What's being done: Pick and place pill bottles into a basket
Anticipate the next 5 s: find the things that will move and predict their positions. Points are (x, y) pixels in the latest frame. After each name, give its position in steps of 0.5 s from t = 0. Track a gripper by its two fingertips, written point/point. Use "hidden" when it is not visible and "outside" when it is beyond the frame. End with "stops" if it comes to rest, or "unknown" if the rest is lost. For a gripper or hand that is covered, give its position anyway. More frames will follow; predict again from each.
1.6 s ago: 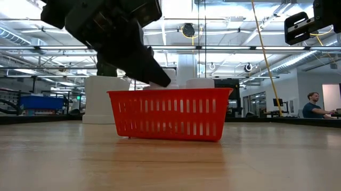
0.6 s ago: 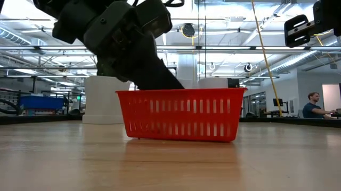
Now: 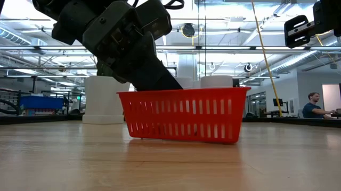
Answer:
robot's left gripper: (184, 100)/(182, 96) (185, 95)/(183, 90) (189, 90)/(188, 84) (188, 87)/(185, 78) (185, 71)/(182, 59) (130, 56)/(118, 44) (2, 71)/outside outside outside outside outside

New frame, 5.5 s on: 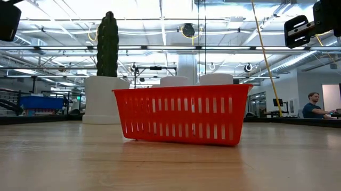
white pill bottle: hidden hidden (3, 121) (22, 42) hidden hidden hidden hidden (99, 0) (104, 0) (106, 0)
robot's left gripper: outside outside outside outside outside (108, 2)/outside (116, 1)/outside (109, 1)/outside (110, 4)/outside stops
robot's right gripper: outside outside outside outside outside outside outside/(177, 9) outside/(146, 2) outside outside outside

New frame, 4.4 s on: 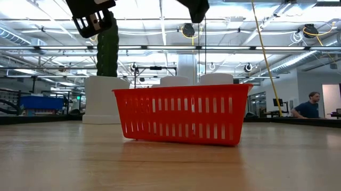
white pill bottle: (103, 0) (106, 0) (108, 0) (116, 0) (130, 0) hidden hidden hidden hidden hidden hidden
robot's left gripper: (112, 5)/outside (112, 5)/outside (121, 4)/outside (121, 5)/outside outside outside outside outside outside outside outside

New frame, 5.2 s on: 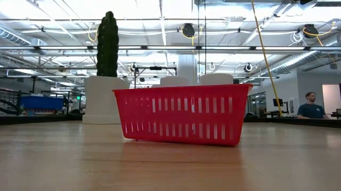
white pill bottle: hidden hidden hidden hidden (146, 1) (139, 18) (140, 49) (141, 61) (142, 67) (146, 96) (148, 106)
robot's left gripper: outside outside outside outside outside (143, 14)/outside (154, 44)/(149, 33) (152, 53)/(148, 46) (153, 57)/(149, 49) (158, 84)/(154, 79) (162, 96)/(159, 92)

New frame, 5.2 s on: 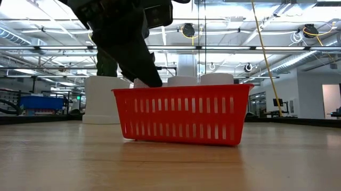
robot's left gripper: (164, 96)/(160, 89) (160, 91)/(154, 80) (145, 36)/(144, 35) (110, 38)/(110, 38) outside outside (60, 11)/(60, 11) (72, 39)/(71, 38) stops
robot's right gripper: outside outside outside outside (248, 2)/(248, 2) (269, 12)/(269, 12) (268, 27)/(268, 27) (259, 55)/(259, 55) (256, 45)/(256, 45) (259, 49)/(259, 49) (259, 49)/(259, 49)

